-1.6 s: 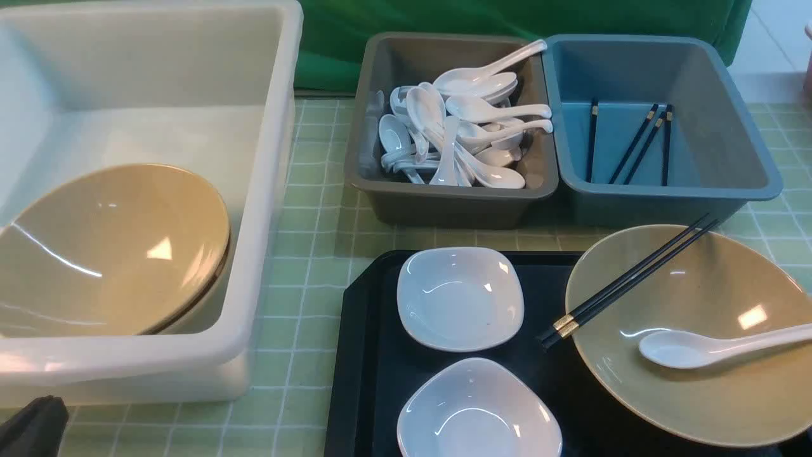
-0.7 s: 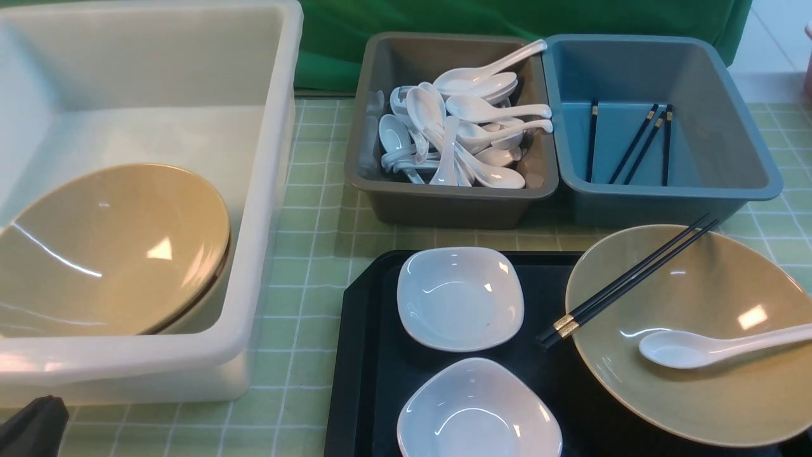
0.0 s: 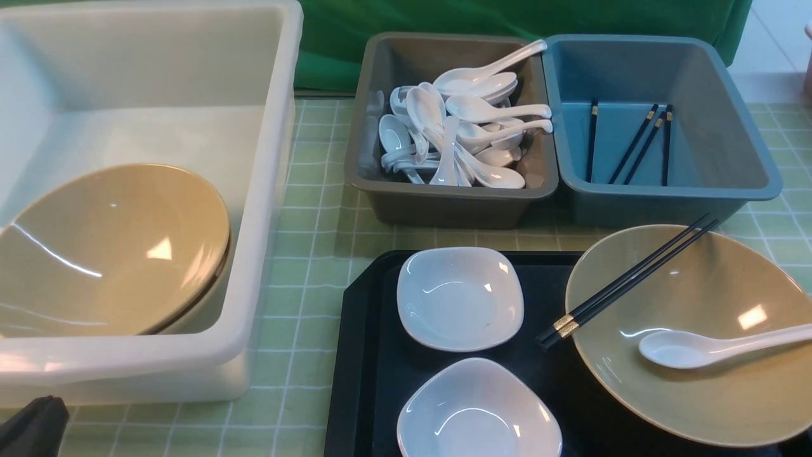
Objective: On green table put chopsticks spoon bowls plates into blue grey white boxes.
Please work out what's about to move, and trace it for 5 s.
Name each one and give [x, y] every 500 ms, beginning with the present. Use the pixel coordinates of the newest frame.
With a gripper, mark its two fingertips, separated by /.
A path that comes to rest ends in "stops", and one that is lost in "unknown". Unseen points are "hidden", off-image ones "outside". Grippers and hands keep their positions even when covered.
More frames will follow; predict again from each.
robot's left gripper: [50, 412]/[50, 412] [46, 404]/[46, 404] [17, 362]/[17, 362] outside outside [86, 215]/[86, 215] [127, 228]/[127, 228] stops
robot's right gripper: outside outside outside outside outside [806, 211]/outside [654, 234]/[686, 254] [633, 249]/[658, 274] [617, 267]/[642, 291] [617, 267]/[635, 285] [620, 270]/[633, 282]

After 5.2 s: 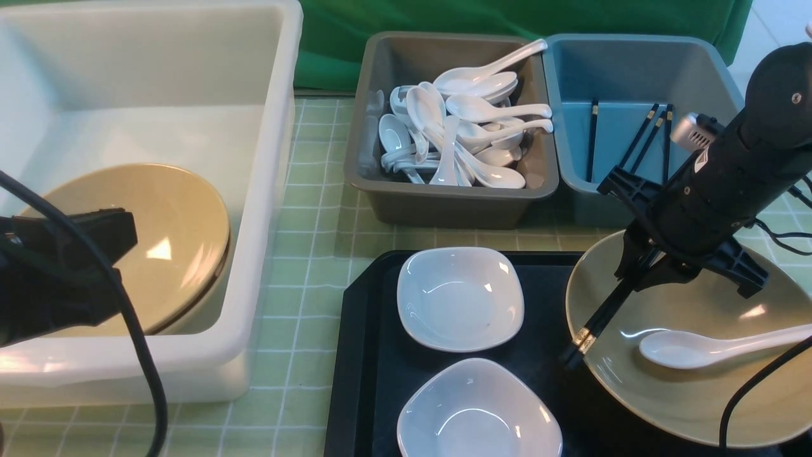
black chopstick with gold band: [629, 279] [630, 281] [638, 280] [651, 276] [664, 273] [651, 218] [638, 162] [627, 128] [608, 137] stops
black chopstick with gold band: [633, 283] [635, 284] [643, 282] [655, 278] [667, 274] [655, 220] [642, 165] [631, 132] [626, 137] stops
robot's left gripper: [128, 228]/[128, 228] [128, 228]/[128, 228] [128, 228]/[128, 228] [128, 228]/[128, 228] [132, 233]/[132, 233] [137, 235]/[137, 235] [141, 258]/[141, 258] [141, 261]/[141, 261] [133, 213]/[133, 213] [107, 207]/[107, 207] [119, 238]/[119, 238]
robot's right gripper: [620, 271]/[633, 282] [620, 273]/[634, 283] [614, 262]/[620, 266] [616, 268]/[622, 271] [653, 250]/[659, 254] [649, 180]/[654, 184] [624, 95]/[628, 99] [619, 126]/[623, 130] [621, 146]/[632, 155] [637, 119]/[664, 138] [660, 15]/[698, 23]

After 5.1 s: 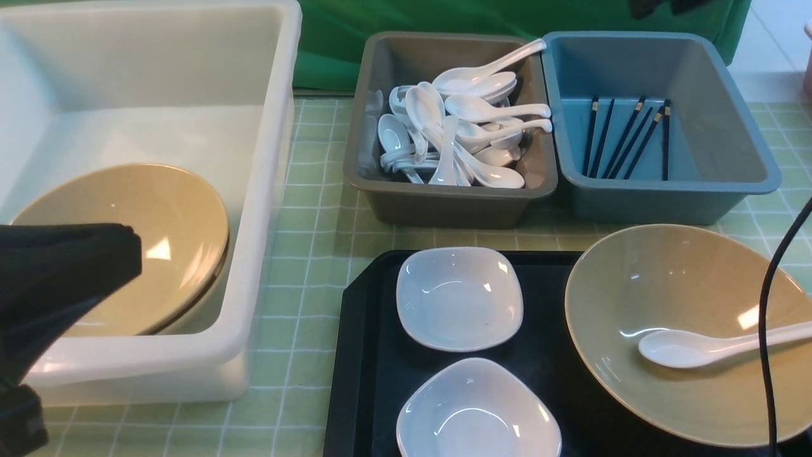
white soup spoon: [718, 347] [718, 347] [718, 347] [718, 347] [716, 345] [673, 291] [534, 129] [489, 110] [474, 125] [468, 137] [468, 137]
robot's left gripper: [132, 248]/[132, 248] [150, 278]/[150, 278] [152, 282]/[152, 282] [153, 284]/[153, 284] [151, 286]/[151, 286] [146, 284]/[146, 284] [136, 222]/[136, 222] [135, 216]/[135, 216] [144, 250]/[144, 250] [212, 265]/[212, 265] [387, 289]/[388, 289]
robot's right gripper: [629, 6]/[666, 6] [705, 286]/[714, 250] [752, 347]/[737, 309] [752, 367]/[738, 332] [745, 370]/[740, 353] [699, 318]/[697, 305] [500, 104]/[509, 98] [476, 126]/[488, 123] [485, 108]/[504, 103] [572, 102]/[587, 95] [743, 323]/[745, 320]

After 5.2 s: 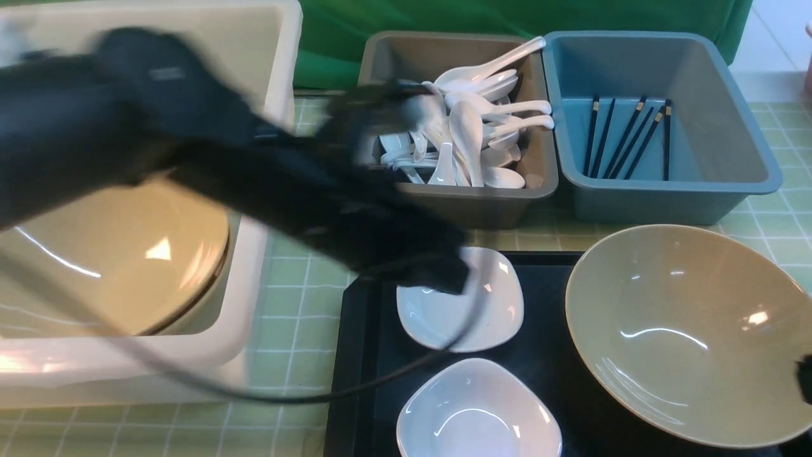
large tan bowl: [702, 335] [703, 338] [705, 340] [667, 263] [440, 114] [133, 136] [70, 215] [88, 239] [105, 248] stops
robot's left gripper: [463, 290]/[464, 291] [539, 297]/[577, 303] [592, 324]/[601, 326] [560, 239]/[562, 239] [324, 78]/[325, 77] [10, 172]/[12, 171] outside outside outside outside [241, 208]/[308, 204]
robot's right gripper: [803, 381]/[805, 378] outside [810, 404]/[811, 401] [769, 391]/[771, 385] [596, 261]/[596, 255] [390, 267]/[391, 263] [402, 271]/[403, 268] [403, 271]/[404, 268] [403, 271]/[404, 268] [423, 284]/[425, 279] [603, 264]/[606, 259]

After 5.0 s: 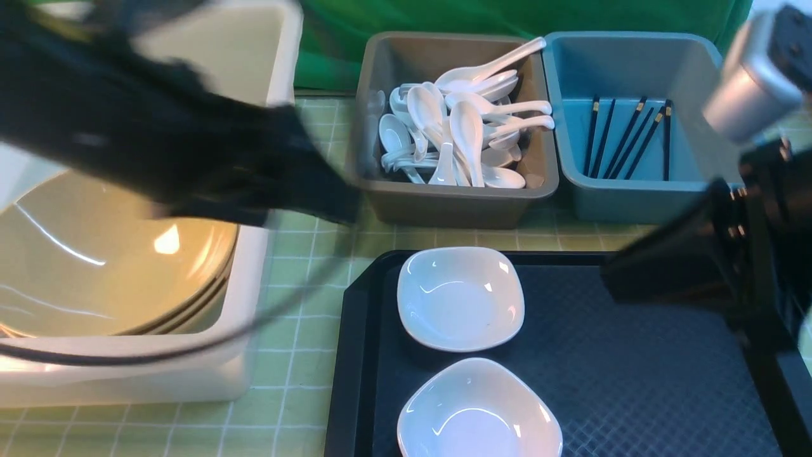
small white square dish: [461, 298] [461, 298] [461, 298] [463, 299] [467, 300] [383, 262] [241, 198] [99, 133] hidden hidden hidden
robot's left gripper: [263, 209]/[328, 206] [401, 286]/[444, 283] [403, 296]/[438, 292] [403, 297]/[437, 292] [413, 312]/[427, 310] [427, 295]/[429, 294] [363, 207]/[365, 207] [55, 124]/[56, 123] outside outside outside
robot's right gripper: [607, 272]/[610, 267] [635, 382]/[636, 373] [634, 383]/[635, 372] [633, 385]/[634, 372] [627, 374]/[629, 359] [627, 376]/[629, 360] [596, 325]/[596, 321] [545, 223]/[545, 220] [406, 270]/[407, 267] [360, 232]/[362, 229] [354, 240]/[357, 235]

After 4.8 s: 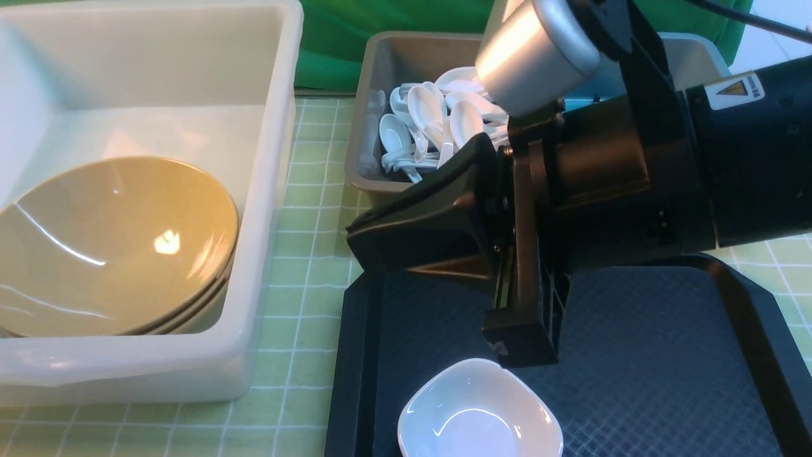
small white square dish: [480, 424] [480, 424] [480, 424] [480, 424] [480, 424] [480, 424] [469, 414] [283, 250] [79, 137] hidden hidden
robot's left gripper: outside outside outside outside/[41, 148] [373, 298]/[414, 312] [425, 402]/[458, 423] [436, 422]/[438, 423] [349, 221]/[351, 221] outside outside outside
robot's right gripper: [355, 235]/[357, 231] [355, 272]/[358, 265] [359, 305]/[361, 297] [444, 333]/[445, 324] [591, 367]/[588, 348] [619, 383]/[615, 359] [622, 391]/[617, 362] [596, 306]/[594, 279] [454, 281]/[456, 267] [443, 245]/[443, 241] [443, 249]/[444, 245]

